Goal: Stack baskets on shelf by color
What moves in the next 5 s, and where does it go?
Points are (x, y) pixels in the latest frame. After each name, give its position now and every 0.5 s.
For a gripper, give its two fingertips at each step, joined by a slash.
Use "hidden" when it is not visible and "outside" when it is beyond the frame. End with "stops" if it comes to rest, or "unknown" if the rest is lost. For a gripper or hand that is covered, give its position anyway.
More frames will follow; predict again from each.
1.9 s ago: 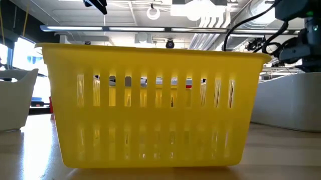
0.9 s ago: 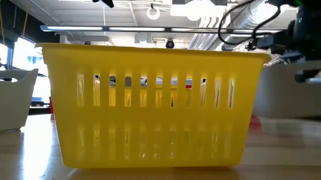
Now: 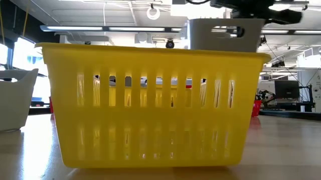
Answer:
grey plastic basket: (223, 44) (187, 44) (170, 41) (162, 38) (157, 35) (155, 34) (151, 26) (145, 24) (139, 24) (134, 32) (129, 46)
robot's left gripper: (125, 1)/outside (142, 5)/(138, 0) (154, 11)/(151, 8) (158, 27)/(154, 28) (152, 42)/(149, 43) (149, 43)/(149, 43) (138, 36)/(138, 36) (133, 15)/(133, 15) (132, 20)/(132, 20) (126, 30)/(126, 30) (117, 47)/(117, 47)
robot's right gripper: (237, 51)/(237, 51) (205, 49)/(205, 49) (187, 50)/(187, 50) (184, 47)/(184, 47) (178, 41)/(178, 41) (177, 40)/(177, 40) (176, 32)/(184, 37) (185, 14)/(191, 20) (183, 5)/(188, 11) (185, 11)/(190, 16) (187, 15)/(191, 20)

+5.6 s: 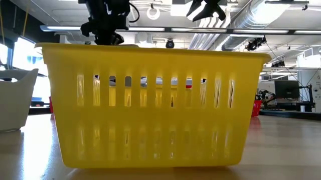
grey plastic basket: (123, 62) (123, 85) (122, 91) stops
robot's left gripper: (114, 60)/(114, 60) (113, 72)/(113, 72) (117, 73)/(117, 73) (118, 73)/(117, 73) (120, 65)/(118, 65) (130, 46)/(129, 45) (131, 39)/(132, 38) stops
robot's right gripper: (187, 16)/(191, 20) (187, 16)/(191, 20) (187, 16)/(191, 20) (187, 16)/(191, 20) (192, 24)/(197, 28) (206, 40)/(211, 42) (226, 52)/(231, 53) (238, 67)/(244, 68) (253, 65)/(258, 67) (254, 68)/(257, 70) (253, 64)/(258, 64)

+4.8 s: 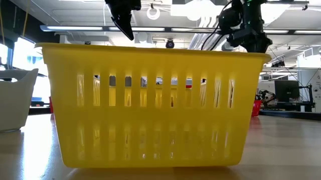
red slotted basket: (242, 108) (242, 108) (242, 108) (242, 108) (241, 105) (240, 102) (237, 94) (244, 77) (242, 53) (228, 33) (214, 23)
robot's left gripper: (131, 38)/(132, 38) (132, 39)/(132, 38) (131, 39)/(132, 38) (131, 39)/(132, 38) (131, 39)/(132, 38) (132, 39)/(132, 38) (132, 39)/(132, 38) (132, 38)/(133, 38) (137, 35)/(136, 34) (143, 27)/(140, 26) (150, 10)/(145, 8)
robot's right gripper: (254, 65)/(258, 66) (251, 73)/(258, 73) (246, 88)/(253, 88) (246, 99)/(253, 100) (250, 107)/(256, 107) (252, 106)/(252, 106) (249, 92)/(249, 92) (262, 74)/(262, 74) (260, 50)/(260, 50) (243, 30)/(243, 30) (226, 25)/(226, 25)

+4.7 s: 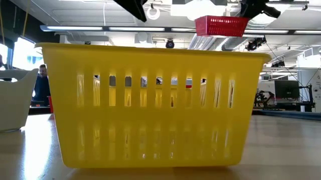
red slotted basket: (221, 26) (210, 21) (196, 20) (188, 19) (187, 18) (186, 18) (184, 23) (183, 33) (184, 48) (189, 71) (191, 78)
robot's left gripper: (145, 22)/(141, 20) (153, 1)/outside outside (165, 4)/(159, 2) (165, 13)/(161, 13) (163, 16)/(163, 16) (162, 24)/(162, 24) (171, 30)/(171, 30) (183, 45)/(183, 45) (189, 64)/(189, 64) (189, 76)/(189, 76)
robot's right gripper: (236, 27)/(236, 27) (222, 26)/(222, 26) (212, 28)/(212, 28) (203, 29)/(203, 29) (203, 27)/(203, 27) (202, 28)/(202, 28) (200, 29)/(206, 35) (208, 21)/(214, 26) (210, 22)/(216, 27) stops

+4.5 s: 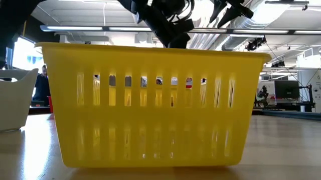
red slotted basket: (189, 71) (191, 78) (193, 85) (193, 92) stops
robot's left gripper: (189, 64)/(189, 64) (189, 76)/(189, 76) (189, 76)/(189, 76) (188, 74)/(189, 75) (182, 54)/(183, 54) (162, 60)/(162, 58) (150, 63)/(149, 60) (152, 60)/(151, 57) (139, 89)/(140, 88) (136, 107)/(136, 108) (140, 94)/(140, 94)
robot's right gripper: (210, 23)/(216, 28) (210, 23)/(216, 28) (210, 23)/(216, 28) (210, 23)/(216, 28) (210, 23)/(216, 28) (212, 25)/(218, 29) (218, 29)/(225, 33) (220, 26)/(226, 31) stops

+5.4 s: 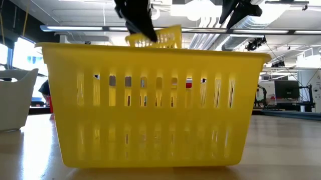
yellow slotted basket: (156, 48) (162, 40) (162, 63) (161, 77) (161, 84) (161, 87) (161, 90) stops
robot's left gripper: (156, 47)/(156, 46) (162, 40)/(162, 40) (160, 52)/(160, 52) (161, 68)/(161, 68) (160, 73)/(160, 73) (160, 77)/(160, 77) (160, 77)/(160, 77) (161, 64)/(161, 65) (138, 35)/(142, 33) (99, 54)/(105, 54) (81, 67)/(89, 67)
robot's right gripper: (220, 24)/(226, 29) (220, 25)/(227, 29) (220, 26)/(227, 30) (220, 26)/(227, 30) (220, 26)/(227, 30) (220, 26)/(227, 29) (220, 26)/(227, 30) (220, 26)/(227, 29) (217, 24)/(222, 28) (211, 21)/(214, 25) (212, 26)/(215, 29)

